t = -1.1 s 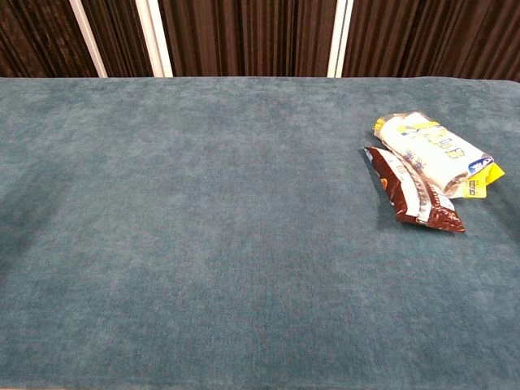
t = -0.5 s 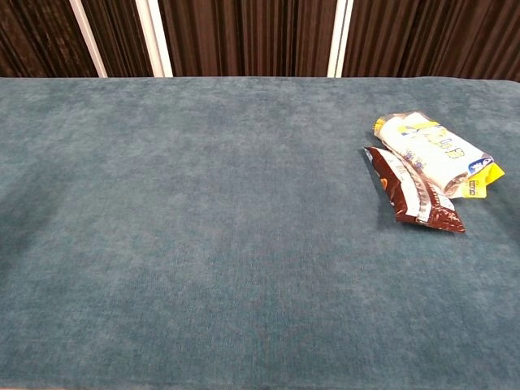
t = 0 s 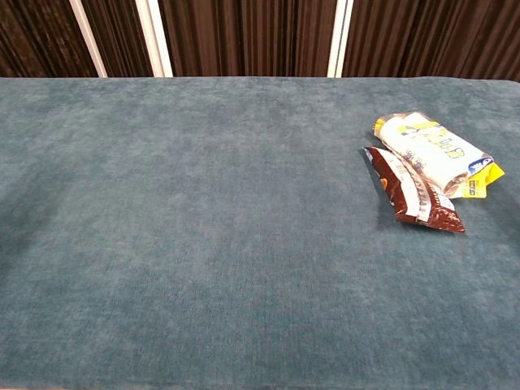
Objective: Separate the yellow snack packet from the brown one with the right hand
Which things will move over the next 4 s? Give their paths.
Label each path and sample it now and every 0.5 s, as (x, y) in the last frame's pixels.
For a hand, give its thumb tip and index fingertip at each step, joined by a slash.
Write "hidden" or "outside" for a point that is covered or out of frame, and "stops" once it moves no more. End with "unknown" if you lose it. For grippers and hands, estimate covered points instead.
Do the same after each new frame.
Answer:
yellow and white snack packet: (436, 154) (436, 154) (436, 154) (436, 154) (436, 154) (437, 155) (438, 156) (435, 142) (438, 101)
right robot hand: outside outside (454, 131)/(453, 79) (442, 137)/(449, 83) (430, 148)/(446, 100) (425, 162)/(448, 121) (424, 172)/(454, 131) (418, 159)/(452, 116) (422, 115)/(465, 69)

